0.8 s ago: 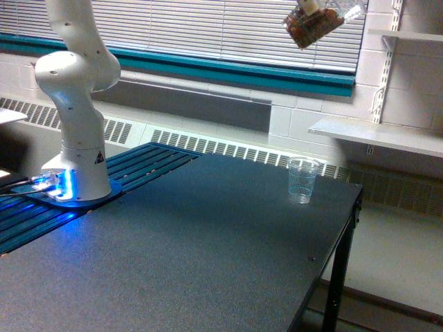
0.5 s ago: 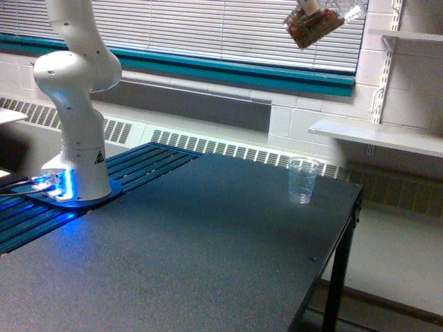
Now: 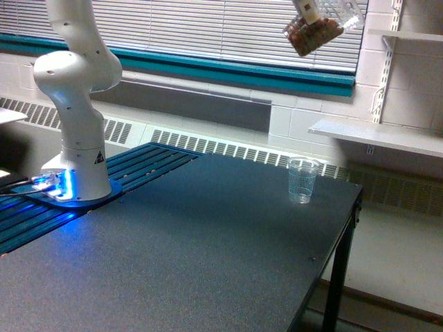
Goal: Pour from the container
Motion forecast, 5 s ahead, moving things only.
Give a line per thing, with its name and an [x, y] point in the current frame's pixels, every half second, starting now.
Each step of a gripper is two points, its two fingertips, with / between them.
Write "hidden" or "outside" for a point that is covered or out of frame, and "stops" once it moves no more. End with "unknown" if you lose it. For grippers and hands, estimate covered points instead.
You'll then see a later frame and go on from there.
clear plastic container: [324, 23] [330, 31] [334, 46] [331, 61] [320, 77] [311, 88] [304, 102] [300, 113] [296, 121] [294, 129] [296, 131]
brown beans: [313, 35] [320, 44] [324, 61] [320, 75] [309, 89] [300, 101] [294, 112] [290, 122] [287, 129] [286, 136] [290, 139]
gripper: [317, 28]/[318, 29] [325, 37]/[325, 38] [331, 54]/[330, 55] [327, 69]/[325, 70] [315, 84]/[313, 85] [306, 95]/[304, 96] [301, 108]/[299, 109] [297, 120]/[295, 120] [295, 125]/[293, 126] [293, 133]/[291, 133] [295, 135]/[292, 135]

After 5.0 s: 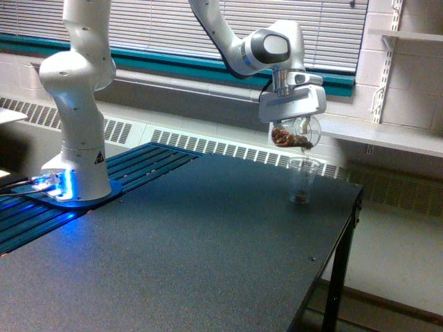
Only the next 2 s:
brown beans: [290, 139] [296, 160] [301, 179] [303, 189] [303, 189]
gripper: [295, 135]/[292, 135] [295, 133]/[292, 134] [294, 130]/[292, 131] [295, 126]/[293, 127] [296, 124]/[293, 124]

